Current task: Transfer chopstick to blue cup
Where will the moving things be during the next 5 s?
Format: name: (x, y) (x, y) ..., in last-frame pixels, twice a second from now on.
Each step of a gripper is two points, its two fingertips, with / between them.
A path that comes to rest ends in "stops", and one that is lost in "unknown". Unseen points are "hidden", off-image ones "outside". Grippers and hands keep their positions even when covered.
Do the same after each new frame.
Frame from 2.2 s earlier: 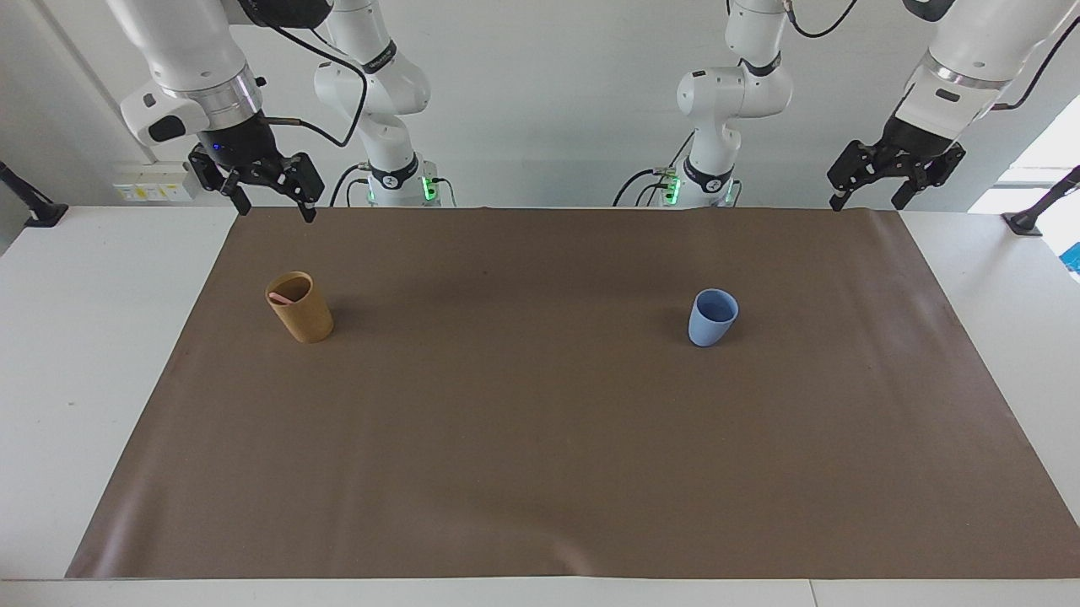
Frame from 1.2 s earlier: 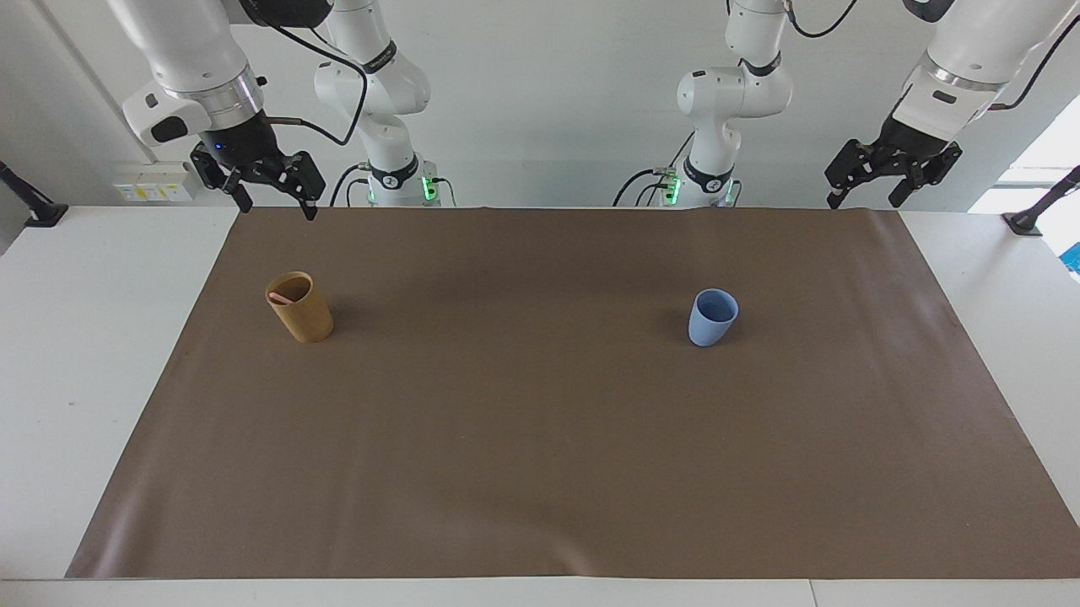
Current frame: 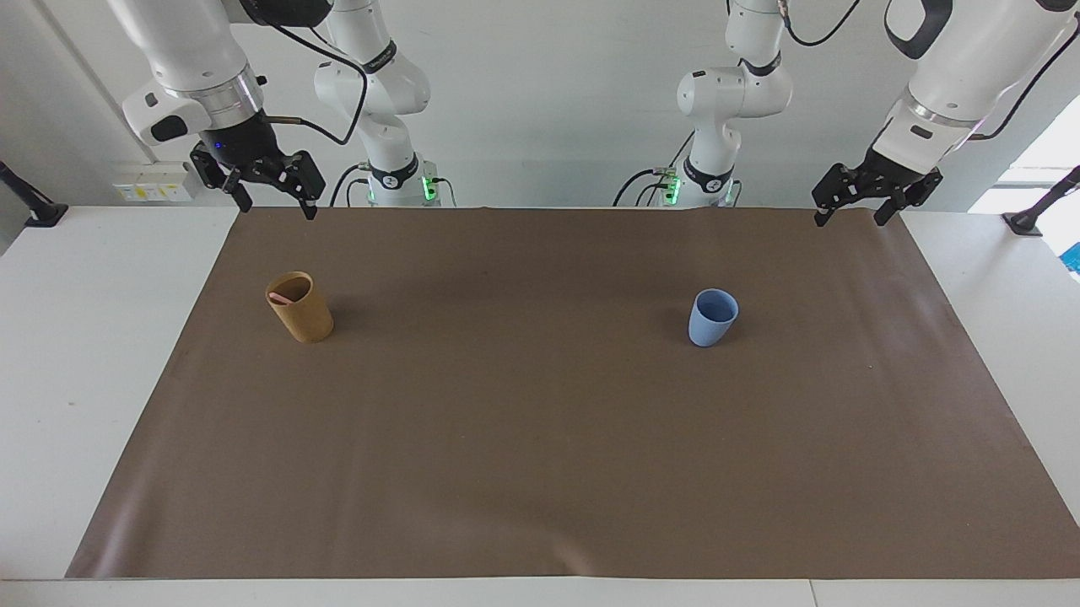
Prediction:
blue cup: (712, 317) (712, 317) (712, 317) (712, 317) (712, 317) (715, 319) (711, 320) (666, 314) (591, 314) (533, 319) (523, 319)
robot's left gripper: (823, 222)/(879, 221) (791, 250)/(845, 249) (748, 286)/(797, 285) (717, 310)/(762, 308) (715, 323)/(756, 321) (730, 325)/(740, 325) (735, 322)/(738, 321) (658, 309)/(661, 309) (573, 318)/(575, 317) (539, 320)/(541, 320) (535, 323)/(552, 321)

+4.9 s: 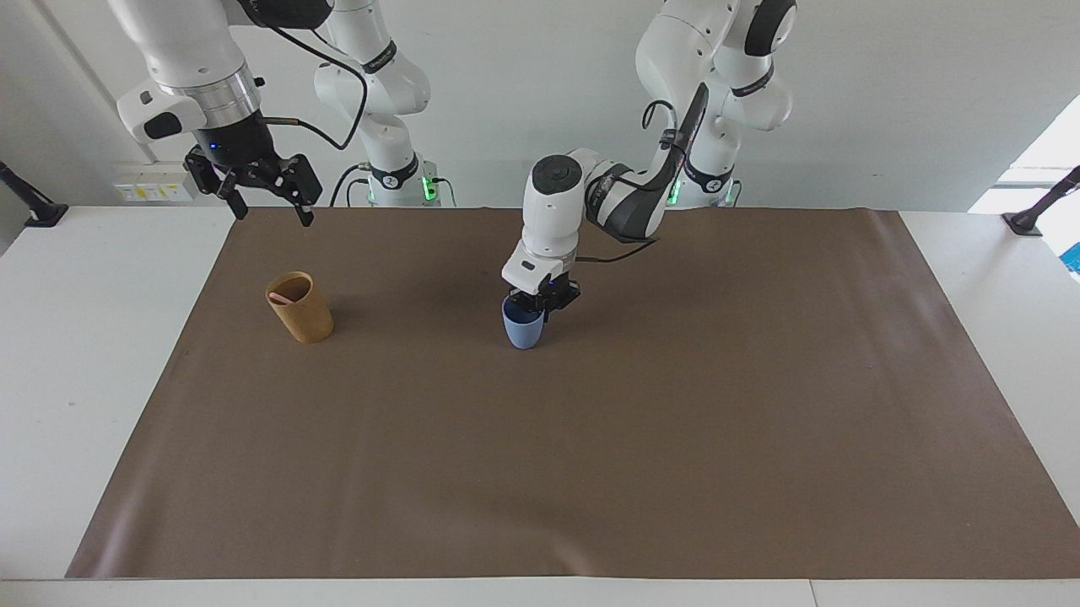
pink chopstick: (295, 309) (295, 309) (295, 309) (295, 309) (296, 308) (292, 291) (287, 261) (319, 246) (433, 259) (511, 276) (531, 290)
robot's left gripper: (537, 322)/(544, 321) (541, 305)/(587, 298) (632, 274)/(683, 265) (744, 281)/(796, 274) (833, 250)/(889, 250) (846, 199)/(907, 200) (840, 194)/(901, 196) (835, 187)/(895, 190) stops
robot's right gripper: (245, 216)/(306, 222) (242, 225)/(305, 228) (222, 289)/(282, 284) (249, 307)/(292, 300) (266, 300)/(271, 299) (258, 277)/(263, 275) (274, 224)/(280, 223) (387, 225)/(393, 223) (493, 234)/(497, 232) (536, 248)/(540, 245) (527, 264)/(537, 257)

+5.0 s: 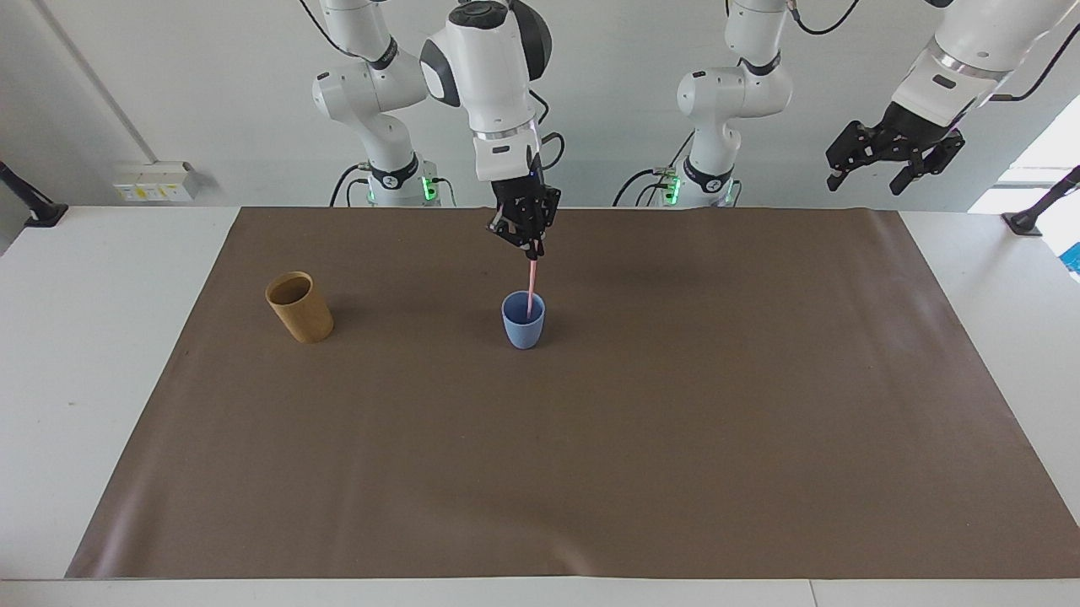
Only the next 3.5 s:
pink chopstick: (532, 290) (523, 309) (523, 325) stops
robot's right gripper: (526, 264)/(537, 256) (506, 266)/(545, 238) (452, 257)/(501, 232) (389, 255)/(448, 232) (338, 220)/(399, 219) (294, 211)/(352, 220) (287, 208)/(346, 217) (277, 218)/(337, 224)

